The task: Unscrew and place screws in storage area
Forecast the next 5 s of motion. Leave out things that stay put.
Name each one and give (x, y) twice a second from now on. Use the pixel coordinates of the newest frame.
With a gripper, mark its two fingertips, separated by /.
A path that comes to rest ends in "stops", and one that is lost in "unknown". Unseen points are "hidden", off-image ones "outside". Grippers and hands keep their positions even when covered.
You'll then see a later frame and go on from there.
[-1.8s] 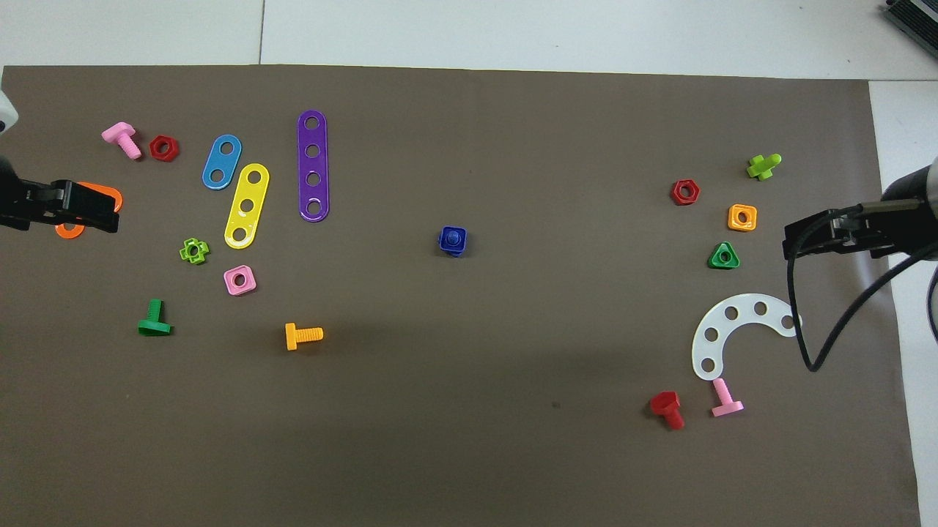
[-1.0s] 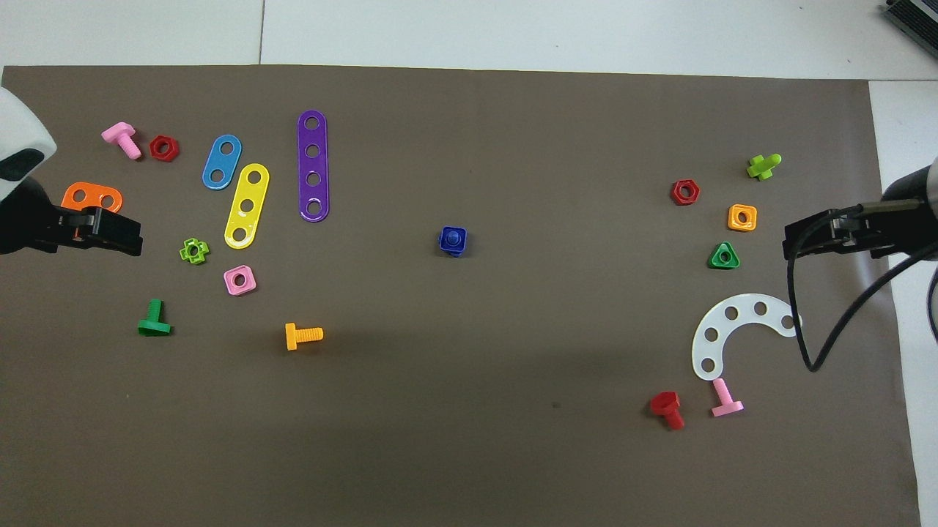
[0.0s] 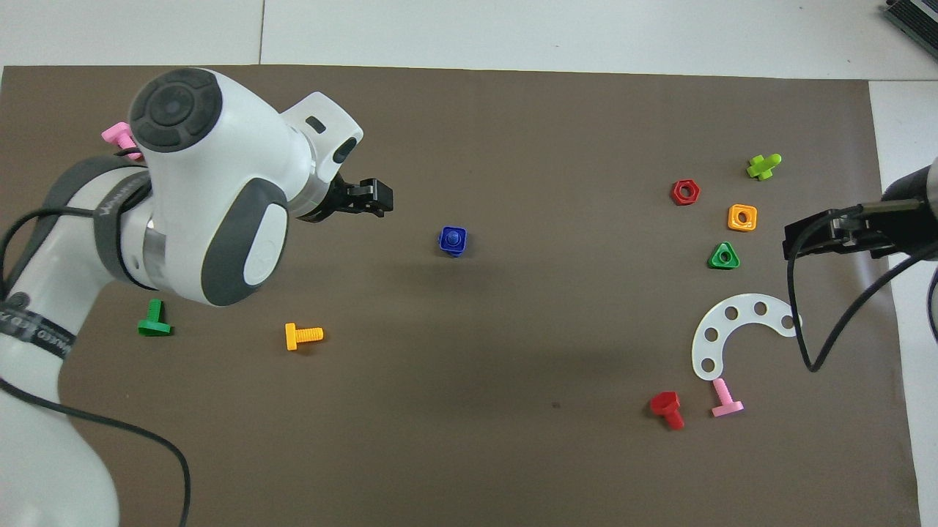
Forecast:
blue square nut: (453, 239) (453, 239) (453, 239) (453, 239) (453, 239) hidden hidden hidden hidden hidden (367, 192)
robot's left gripper: (376, 207)/(316, 211) (454, 204)/(403, 208) (468, 219)/(420, 219) (473, 233)/(428, 231) (471, 236)/(431, 235) (474, 240)/(437, 238) (471, 240)/(440, 239) (468, 240)/(443, 239) (467, 240)/(442, 238) (464, 227)/(438, 227) (384, 185)/(356, 189)

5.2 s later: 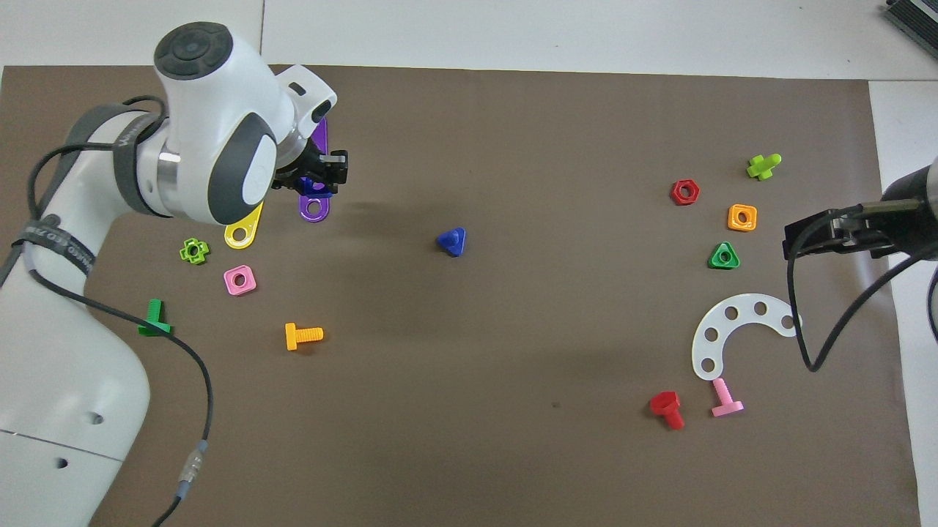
blue square nut: (314, 184) (276, 233) (289, 251) (301, 255) stops
robot's left gripper: (332, 184)/(304, 187) (284, 232)/(258, 233) (301, 249)/(276, 249) (319, 251)/(281, 251) (306, 224)/(253, 226) (154, 185)/(86, 189) (130, 191)/(53, 192) (118, 187)/(35, 186) (116, 192)/(33, 191) (123, 195)/(41, 198) (128, 198)/(47, 201)

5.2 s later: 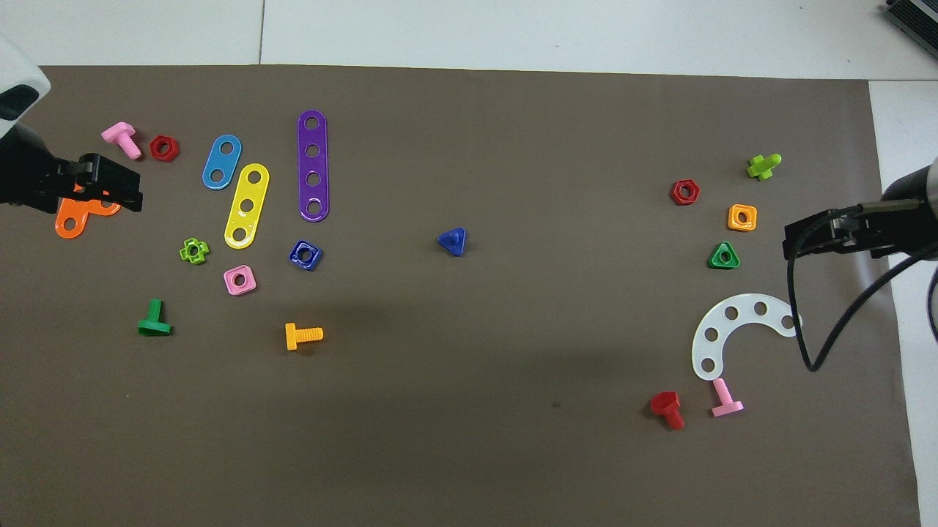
blue triangular-head screw: (453, 242) (453, 242) (453, 242) (453, 242) hidden hidden hidden hidden hidden (510, 209) (588, 222)
robot's right gripper: (874, 247)/(792, 249) (874, 247)/(792, 249) (874, 247)/(792, 249) (826, 220)/(749, 226) (601, 223)/(537, 228) (496, 242)/(443, 248) (472, 235)/(432, 240) (468, 231)/(440, 234) (464, 227)/(449, 228) (481, 213)/(471, 214) (639, 194)/(629, 195)

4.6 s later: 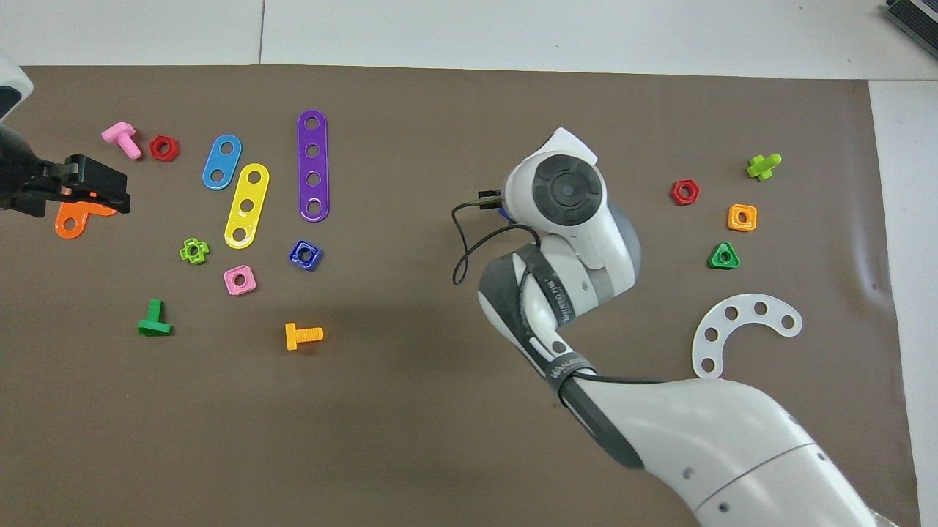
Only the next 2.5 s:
blue triangular-head screw: (510, 209) (621, 228) (680, 244) stops
robot's right gripper: (520, 195)/(510, 196) (663, 205)/(652, 206) (691, 226)/(681, 227) (705, 228)/(672, 231) (783, 212)/(719, 207) (906, 248)/(823, 243)

